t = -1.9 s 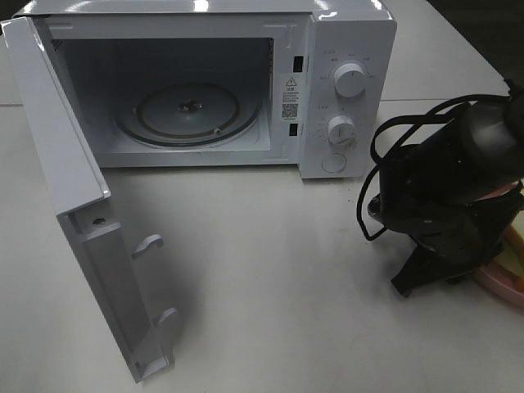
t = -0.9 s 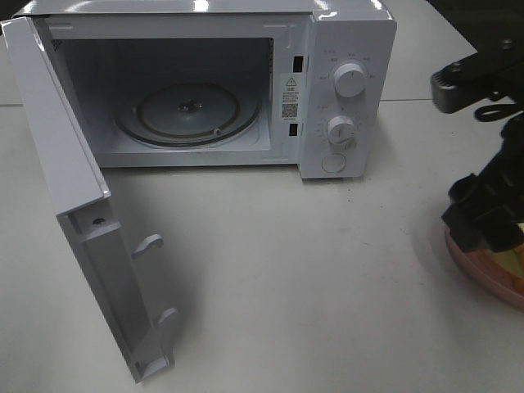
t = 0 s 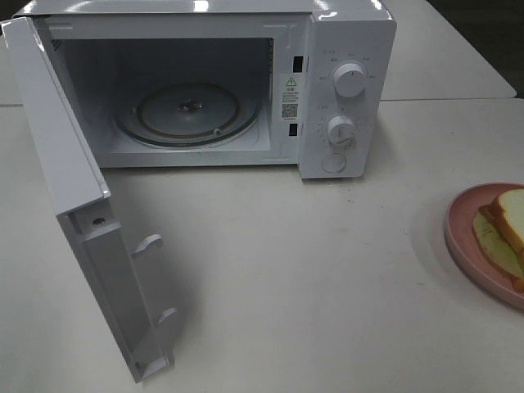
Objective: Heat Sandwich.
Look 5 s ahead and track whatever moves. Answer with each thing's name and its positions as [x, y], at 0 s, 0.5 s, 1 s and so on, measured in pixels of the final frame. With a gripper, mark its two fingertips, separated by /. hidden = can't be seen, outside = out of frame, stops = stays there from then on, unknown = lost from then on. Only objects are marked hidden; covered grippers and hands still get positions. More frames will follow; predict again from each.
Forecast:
white microwave door: [84, 195] [84, 195] [84, 195] [84, 195] [84, 195] [84, 195] [84, 195] [84, 195] [84, 195] [84, 195] [123, 162]

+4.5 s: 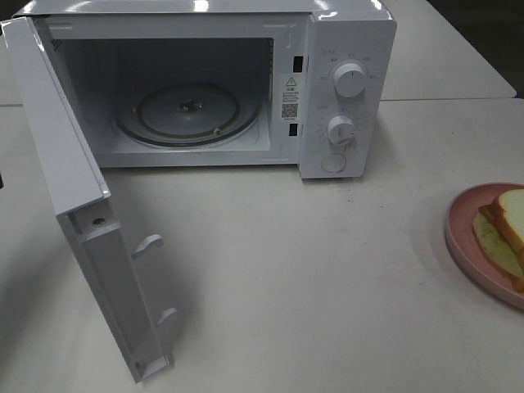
white microwave door: [84, 195] [123, 162] [162, 130] [172, 108] [173, 104] [173, 100] stops
left gripper: outside outside [172, 157]/[151, 125] [235, 137]/[208, 111] [282, 117]/[249, 96] [307, 108]/[268, 88] [314, 104]/[274, 84] [308, 114]/[269, 92] [281, 156]/[248, 133] [244, 218]/[218, 192] [141, 230]/[116, 194]

